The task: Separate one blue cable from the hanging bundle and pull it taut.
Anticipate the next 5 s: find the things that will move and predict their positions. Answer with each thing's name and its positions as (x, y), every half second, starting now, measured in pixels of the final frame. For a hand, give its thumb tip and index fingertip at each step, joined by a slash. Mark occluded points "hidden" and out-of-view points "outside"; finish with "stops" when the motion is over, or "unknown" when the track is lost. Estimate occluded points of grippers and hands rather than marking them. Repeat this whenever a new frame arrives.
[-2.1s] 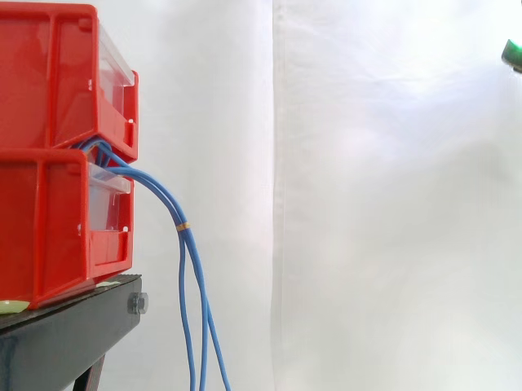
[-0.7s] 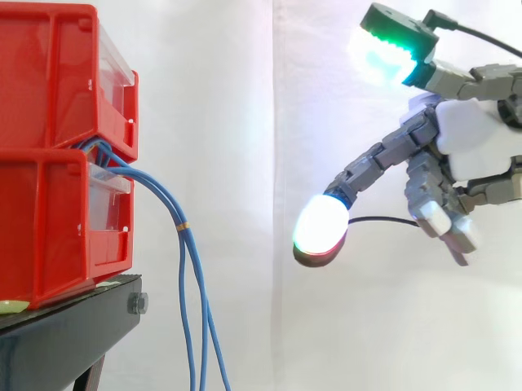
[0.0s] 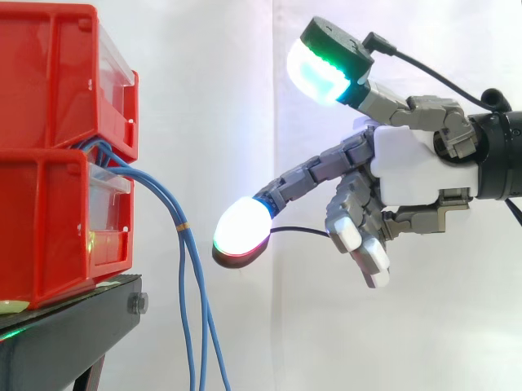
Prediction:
blue cable with yellow ties: (182, 239) (182, 239) (178, 238) (174, 236) (181, 231) (196, 226) (206, 220) (221, 216) (237, 205) (253, 198) (269, 195)
blue cable with yellow tip: (194, 256) (194, 256) (196, 254) (197, 253) (208, 249) (237, 241) (267, 218) (278, 217) (285, 199) (291, 189) (296, 188)
plain blue cable: (195, 254) (195, 254) (194, 253) (193, 253) (205, 248) (232, 236) (260, 212) (265, 206) (276, 188) (284, 179) (288, 179)
five-fingered robot hand: (306, 71)/(238, 228) (272, 70)/(193, 227) (269, 52)/(177, 226) (266, 34)/(162, 224) (275, 36)/(170, 223) (285, 35)/(184, 220) (297, 17)/(188, 194) (318, 14)/(196, 195) (337, 9)/(203, 176) (348, 12)/(213, 169) (355, 22)/(227, 176)

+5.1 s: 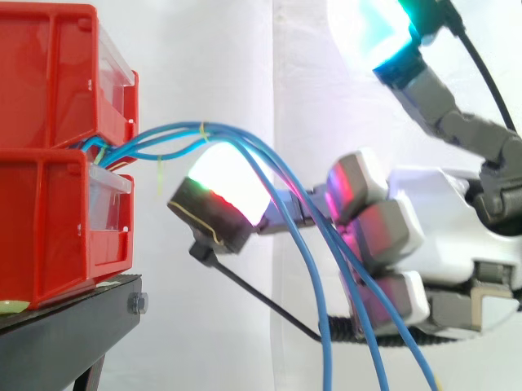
blue cable with yellow ties: (273, 194) (264, 206) (253, 209) (224, 216) (208, 224) (204, 231) (200, 237) (197, 239) (196, 240) (195, 240) (199, 237)
blue cable with yellow tip: (298, 187) (291, 208) (282, 209) (265, 219) (245, 230) (228, 239) (211, 247) (207, 249) (204, 250) (204, 250) (209, 248)
plain blue cable: (290, 179) (281, 202) (275, 206) (262, 217) (243, 229) (226, 238) (209, 246) (205, 248) (202, 249) (202, 249) (207, 246)
five-fingered robot hand: (357, 24)/(230, 178) (374, 76)/(254, 230) (368, 88)/(253, 234) (351, 86)/(232, 231) (330, 107)/(209, 251) (310, 137)/(191, 280) (291, 168)/(172, 310) (282, 157)/(166, 298) (275, 139)/(161, 279) (268, 126)/(159, 263) (262, 124)/(164, 252)

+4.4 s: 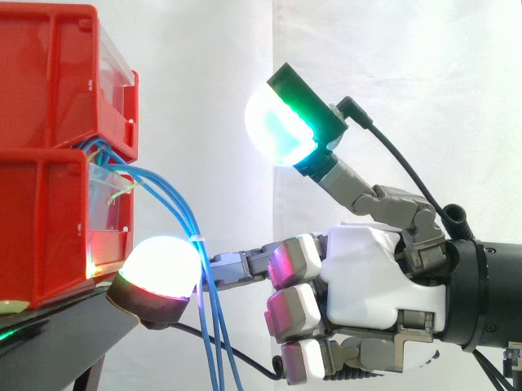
blue cable with yellow ties: (194, 240) (198, 237) (201, 234) (204, 232) (205, 233) (205, 234) (206, 235) (211, 233) (214, 231) (215, 230) (222, 224)
blue cable with yellow tip: (202, 251) (207, 249) (212, 246) (216, 245) (215, 246) (215, 247) (215, 247) (220, 244) (225, 242) (227, 240) (231, 233)
plain blue cable: (201, 249) (206, 247) (211, 245) (215, 243) (214, 244) (213, 246) (213, 246) (219, 244) (223, 241) (224, 239) (229, 231)
five-fingered robot hand: (270, 126)/(158, 266) (263, 124)/(163, 255) (257, 122)/(168, 245) (251, 122)/(172, 238) (248, 128)/(174, 246) (246, 135)/(176, 253) (245, 147)/(182, 266) (237, 180)/(193, 269) (237, 184)/(200, 263) (244, 176)/(203, 258) (233, 207)/(208, 245)

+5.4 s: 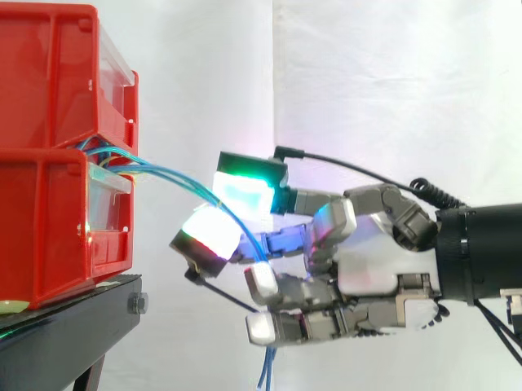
blue cable with yellow ties: (228, 213) (228, 208) (241, 207) (252, 210) (262, 195) (285, 163) (309, 131) (318, 128) (321, 133) stops
blue cable with yellow tip: (237, 222) (241, 220) (261, 222) (276, 227) (282, 208) (296, 171) (311, 133) (319, 130) (321, 134) (315, 142) (310, 146)
plain blue cable: (235, 221) (240, 221) (262, 223) (278, 228) (288, 212) (313, 175) (338, 138) (347, 137) (348, 142) (339, 143) (307, 178)
five-fingered robot hand: (237, 195)/(213, 228) (237, 184)/(210, 223) (262, 188)/(233, 234) (286, 202)/(256, 249) (300, 187)/(272, 231) (325, 151)/(302, 195) (350, 115)/(332, 158) (365, 117)/(350, 158) (369, 124)/(355, 164) (369, 130)/(351, 169) (359, 124)/(348, 172)

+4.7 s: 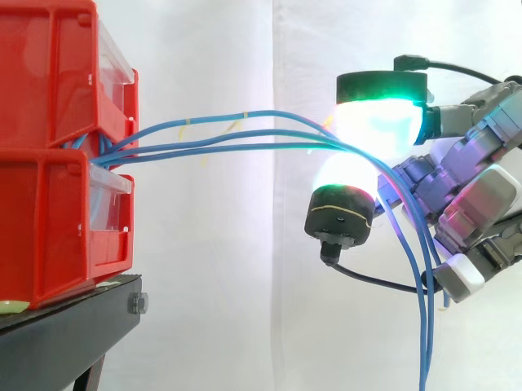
blue cable with yellow tip: (311, 146) (309, 146) (308, 145) (308, 143) (307, 141) (305, 143) (304, 145) (301, 146) stops
plain blue cable: (334, 143) (289, 201) (248, 246) (223, 244) (204, 243) (202, 243) (200, 243) stops
five-fingered robot hand: (369, 132)/(348, 171) (353, 119)/(348, 173) (343, 109)/(347, 173) (357, 115)/(347, 169) (369, 120)/(347, 166) (372, 128)/(348, 167) (375, 135)/(349, 168) (360, 132)/(347, 170) (344, 126)/(344, 172) (342, 119)/(344, 172) (341, 112)/(344, 173)

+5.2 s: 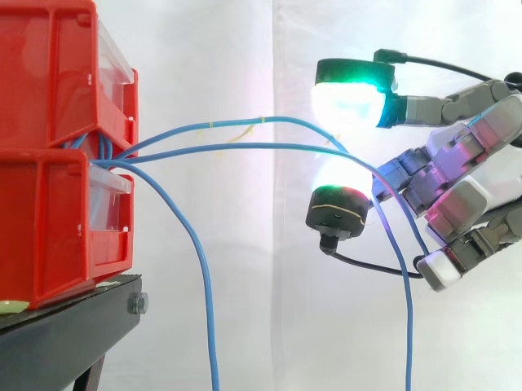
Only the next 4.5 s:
blue cable with yellow ties: (318, 130) (319, 132) (312, 141) (314, 141) (322, 128) (323, 125) (322, 127) (321, 127) (321, 129) (316, 135)
blue cable with yellow tip: (298, 147) (298, 149) (296, 150) (296, 148) (294, 142) (290, 144) (288, 147) (288, 147) (284, 153) (277, 159)
five-fingered robot hand: (340, 109)/(343, 173) (341, 120)/(344, 173) (351, 137)/(344, 176) (355, 137)/(343, 175) (367, 118)/(345, 162) (373, 111)/(345, 159) (359, 98)/(342, 162) (360, 107)/(339, 164) (334, 97)/(338, 165) (351, 135)/(335, 165)

